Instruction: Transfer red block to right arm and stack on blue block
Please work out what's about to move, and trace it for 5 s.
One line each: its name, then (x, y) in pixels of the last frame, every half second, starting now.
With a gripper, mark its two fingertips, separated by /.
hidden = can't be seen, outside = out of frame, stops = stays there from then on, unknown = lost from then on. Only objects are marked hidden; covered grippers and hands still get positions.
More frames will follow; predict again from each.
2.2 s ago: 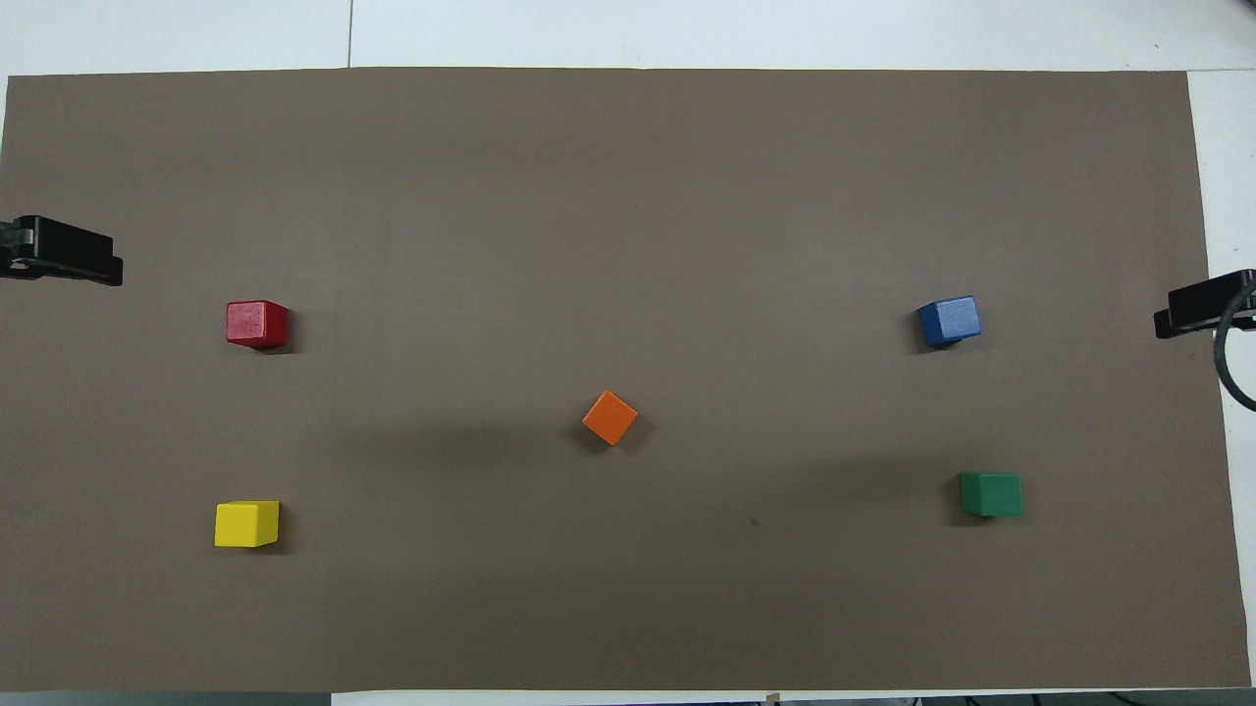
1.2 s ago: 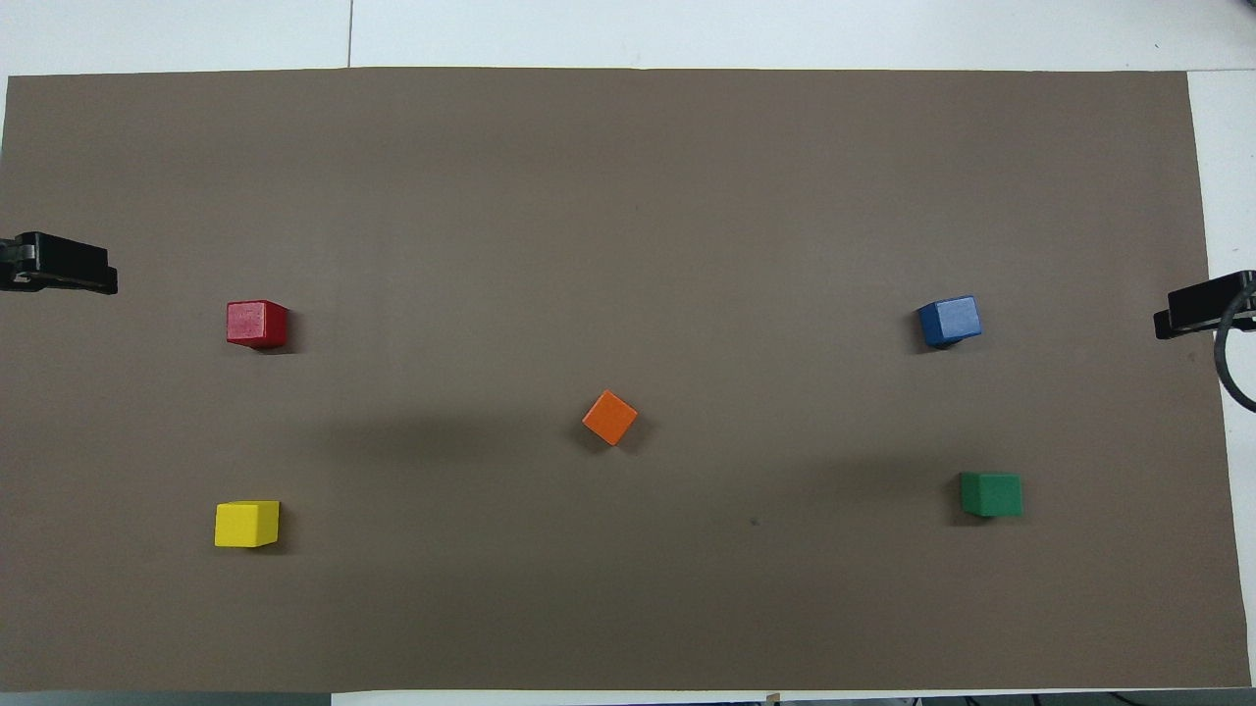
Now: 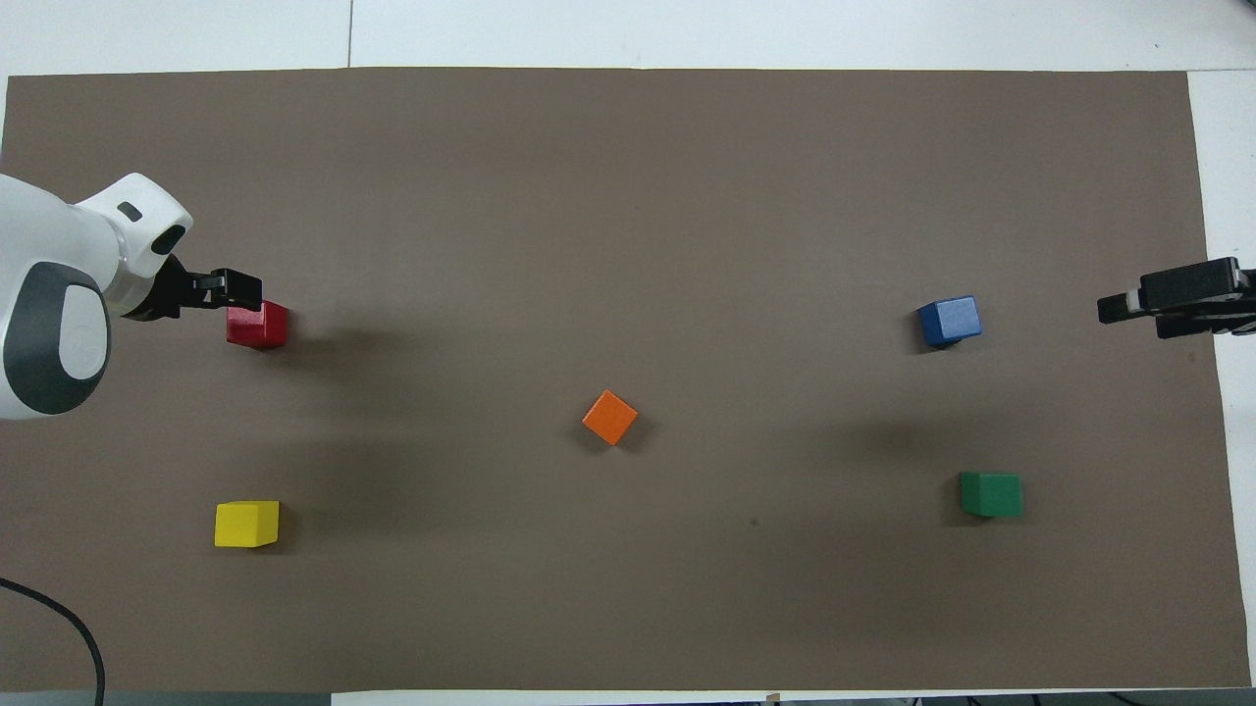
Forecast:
red block: (257, 326) (257, 326) (257, 326) (257, 326) (259, 324) (254, 289) (315, 266) (483, 279) (611, 278) (648, 281) (692, 305)
robot's left gripper: (244, 297)/(167, 303) (270, 309)/(198, 317) (276, 310)/(206, 318) (280, 308)/(211, 316) (281, 312)/(228, 318) (264, 268)/(226, 280) (308, 244)/(275, 280) (500, 250)/(482, 310) (629, 251)/(638, 308) (672, 260)/(682, 315) (715, 288)/(722, 344)
robot's right gripper: (1158, 325)/(1102, 310) (1059, 311)/(1045, 277) (973, 308)/(1006, 256) (914, 318)/(956, 282) (912, 303)/(962, 286) (860, 311)/(913, 285) (822, 313)/(876, 284) (802, 318)/(854, 289) (802, 319)/(853, 290) (778, 318)/(827, 288) (752, 324)/(795, 295)

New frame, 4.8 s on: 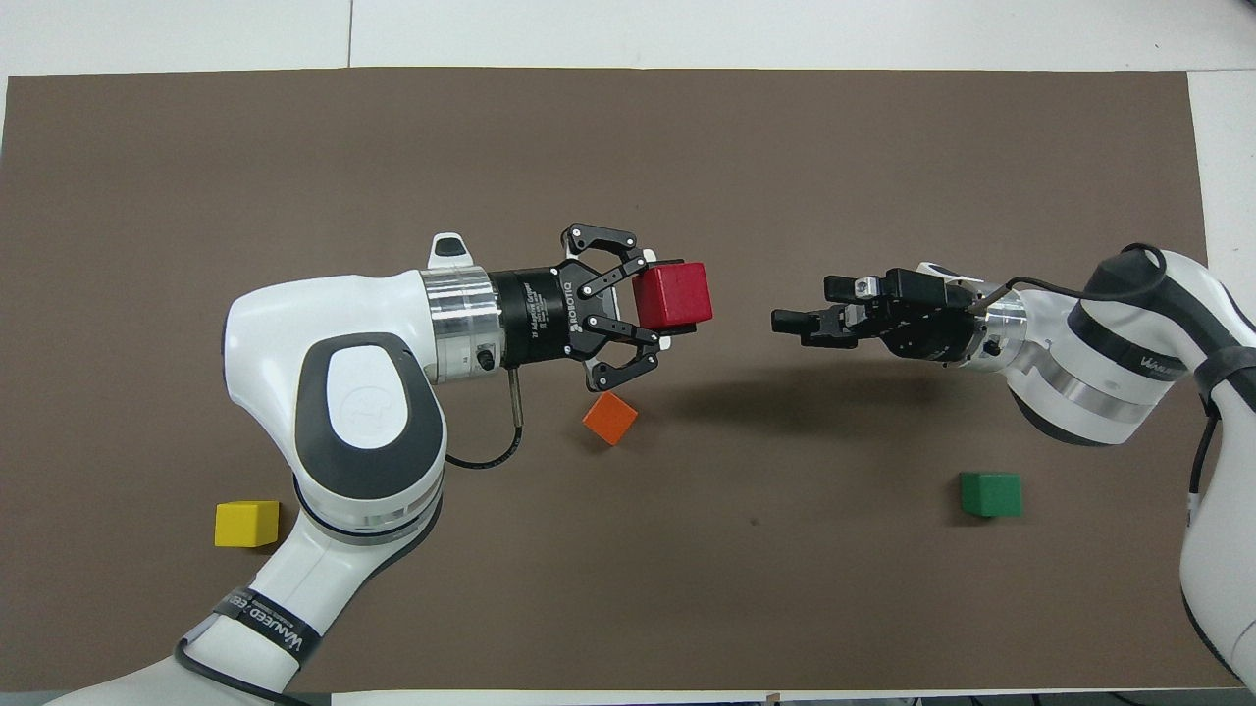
red block: (673, 294) (714, 317) (734, 312) stops
robot's left gripper: (709, 284)/(716, 340) (716, 284)/(725, 339) (737, 280)/(748, 333) (730, 275)/(740, 328) stops
robot's right gripper: (755, 321)/(799, 292) (746, 323)/(789, 293) (723, 321)/(762, 291) (714, 317)/(745, 288) (718, 312)/(751, 284) (741, 302)/(775, 281) (748, 303)/(779, 284) (731, 308)/(756, 289) (728, 300)/(744, 288) stops

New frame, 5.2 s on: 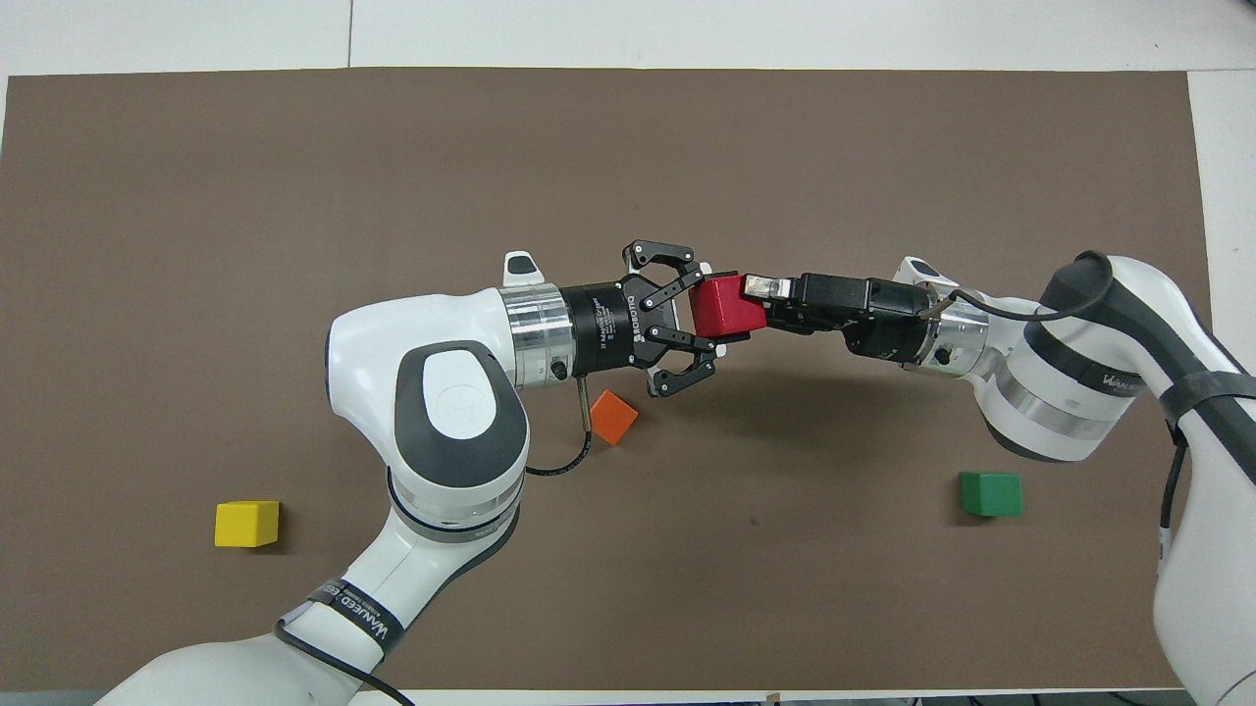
red block: (728, 306) (723, 306) (716, 309) (717, 304) (748, 303) (860, 320) (990, 319) (1026, 308) (1012, 283) (1001, 283) (995, 299)
robot's left gripper: (730, 273)/(740, 325) (726, 264)/(740, 337) (719, 254)/(737, 345) (652, 228)/(659, 322) (493, 243)/(477, 334) (374, 285)/(325, 354) (296, 305)/(219, 336) (214, 274)/(123, 296) (124, 293)/(15, 308) (108, 277)/outside (120, 287)/(9, 300)
robot's right gripper: (727, 297)/(742, 285) (725, 297)/(739, 284) (715, 302)/(728, 289) (721, 293)/(733, 278) (758, 295)/(757, 273) (877, 334)/(858, 314) (1023, 302)/(980, 292) (1067, 280)/(1013, 287) (1059, 248)/(1005, 261) (1025, 255)/(974, 266) (1030, 273)/(978, 285)

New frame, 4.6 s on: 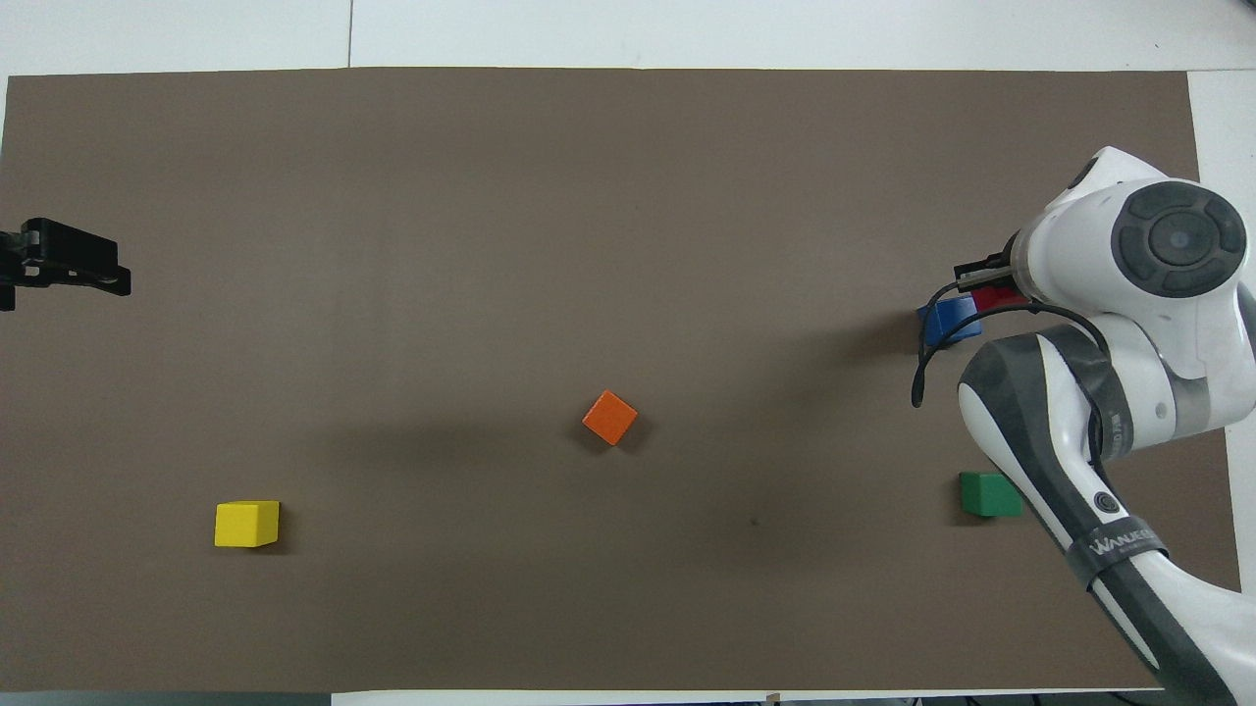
red block: (999, 288) (993, 303) (958, 274) (941, 275) (969, 288) (979, 302) (982, 309) stops
robot's left gripper: (106, 276)/outside (123, 292)/(11, 305) (126, 302)/(14, 316) (125, 302)/(14, 316) (129, 320)/(17, 333) (129, 323)/(18, 336) (128, 302)/(17, 315) (131, 295)/(20, 307) (134, 305)/(23, 317) stops
robot's right gripper: (1033, 260)/(981, 271) (1036, 273)/(983, 285) (1001, 252)/(948, 256) (957, 261)/(908, 264) (1008, 276)/(956, 280) (1013, 290)/(962, 294) (1012, 295)/(961, 300) stops

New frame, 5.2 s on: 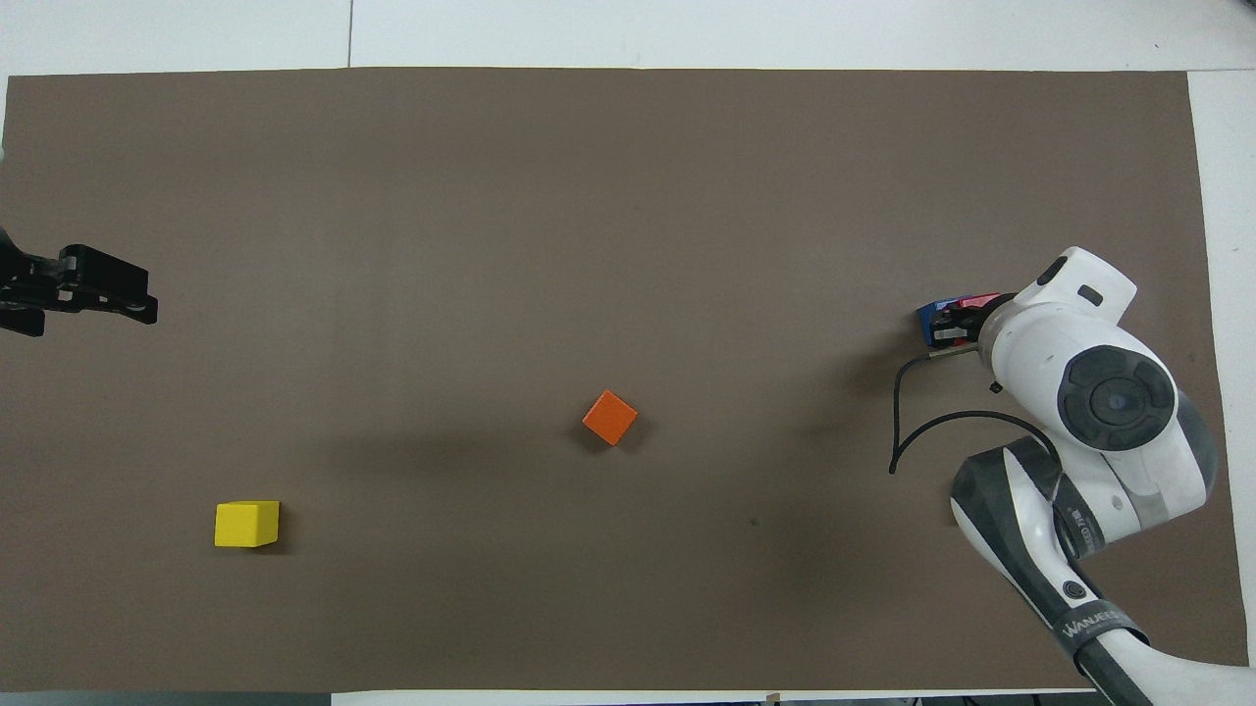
robot's right gripper: (1005, 299)/(955, 307) (998, 298)/(950, 306) (999, 298)/(950, 305) (1014, 297)/(940, 309) (1026, 292)/(944, 303) (1041, 288)/(955, 292) (1144, 327)/(1043, 331) (1200, 372)/(1098, 367) outside/(1163, 319) outside/(1210, 304) outside/(1215, 306)

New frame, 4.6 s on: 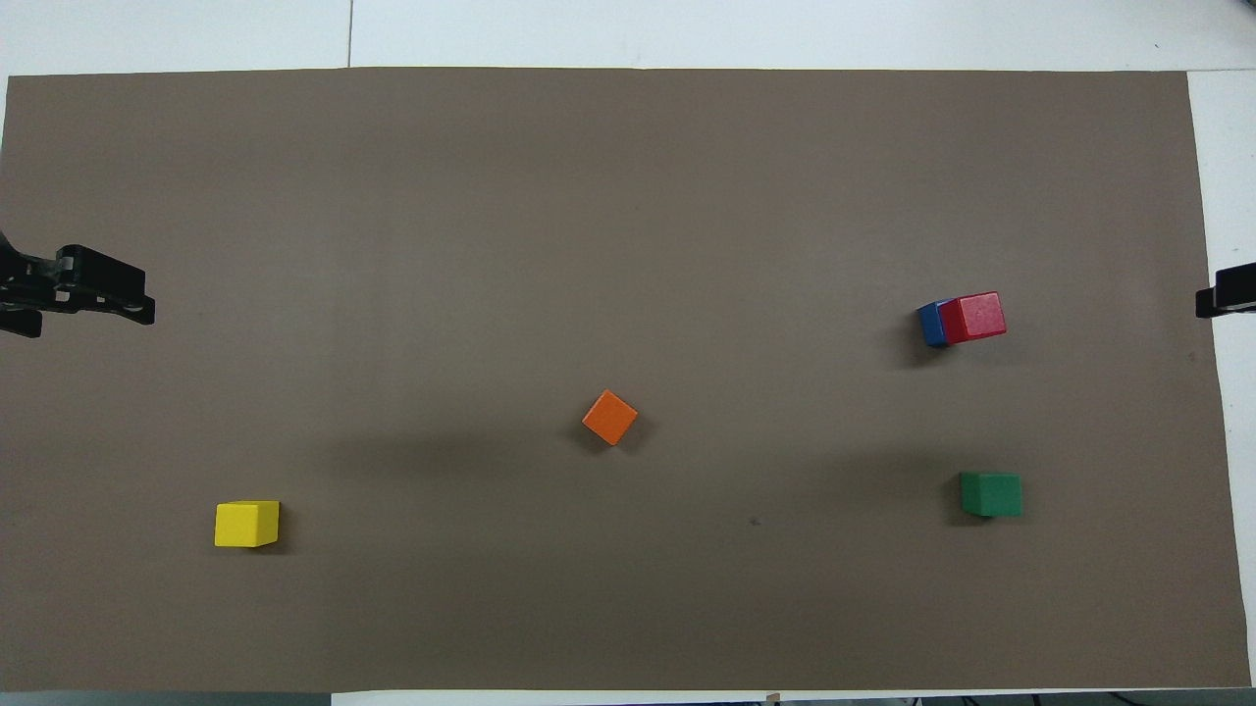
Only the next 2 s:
robot's left gripper: (132, 306)/(21, 319) (132, 306)/(21, 319) (132, 309)/(21, 322) (135, 374)/(23, 387) (136, 329)/(24, 341)
robot's right gripper: outside/(1210, 304) outside/(1214, 316) outside/(1206, 321) outside/(1177, 321) outside/(1174, 321)

